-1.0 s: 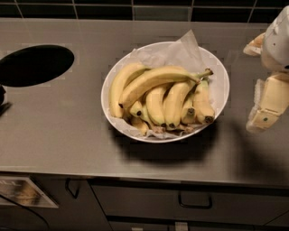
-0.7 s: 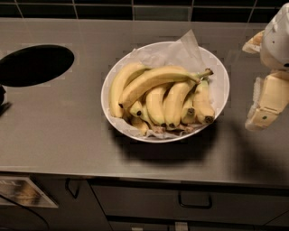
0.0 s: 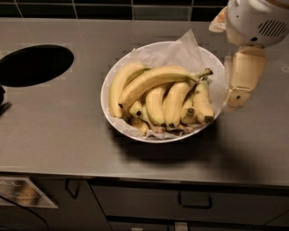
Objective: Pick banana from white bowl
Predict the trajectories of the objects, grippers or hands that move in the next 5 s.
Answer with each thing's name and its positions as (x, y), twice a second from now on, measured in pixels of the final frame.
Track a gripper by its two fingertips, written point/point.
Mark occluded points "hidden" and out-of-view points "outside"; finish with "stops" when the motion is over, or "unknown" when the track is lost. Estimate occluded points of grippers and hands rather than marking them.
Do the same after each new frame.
robot gripper: (211, 29)/(227, 110) (190, 28)/(209, 106) (181, 31)/(201, 104) (171, 36)/(190, 101) (166, 45)/(183, 99) (163, 54)/(176, 94) (162, 64)/(170, 88) (161, 65)/(168, 87) (160, 67)/(166, 87) (159, 67)/(166, 89) (159, 67)/(167, 93)

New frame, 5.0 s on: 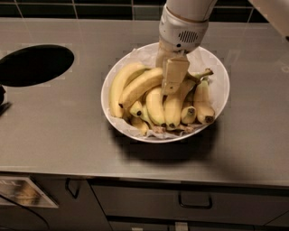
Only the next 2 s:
long yellow banana: (155, 81) (153, 83) (153, 84) (157, 81) (171, 74)
robot gripper: (159, 67)/(167, 93) (160, 71)/(165, 89) (160, 72)/(165, 87) (163, 67)/(169, 83) (173, 55)/(182, 74)

